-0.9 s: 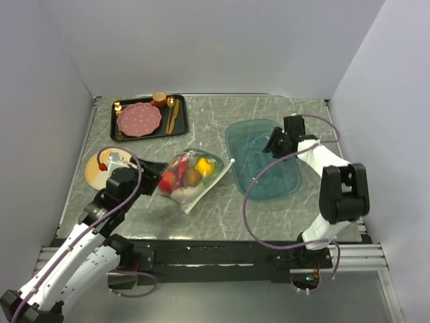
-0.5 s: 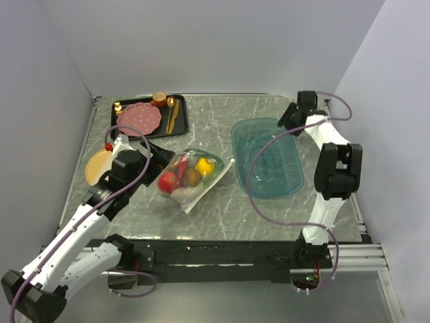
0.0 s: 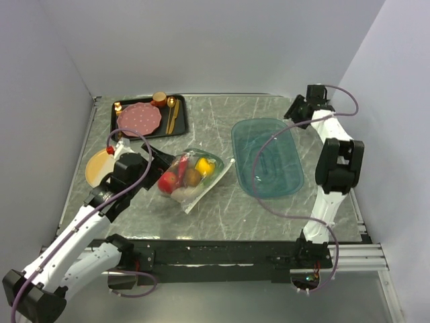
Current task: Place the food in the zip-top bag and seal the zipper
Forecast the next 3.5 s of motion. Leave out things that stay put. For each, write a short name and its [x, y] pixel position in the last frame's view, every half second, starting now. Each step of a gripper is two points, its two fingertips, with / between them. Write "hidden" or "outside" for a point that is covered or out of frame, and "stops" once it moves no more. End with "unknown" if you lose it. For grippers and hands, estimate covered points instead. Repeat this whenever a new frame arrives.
teal plastic container: [267, 158] [267, 158] [271, 149] [275, 139] [275, 139] [275, 139] [274, 139] [273, 136]
robot's left gripper: [159, 172]/[173, 157] [159, 169]/[174, 154] [160, 170]/[175, 155] [162, 172]/[177, 157] [163, 172]/[179, 157] [151, 174]/[169, 160] stops
robot's right gripper: [284, 117]/[294, 124] [266, 135]/[277, 142] [275, 119]/[286, 125] [269, 105]/[283, 112] [253, 107]/[269, 112] [258, 125]/[274, 130] [234, 120]/[251, 122] [233, 136]/[251, 137]

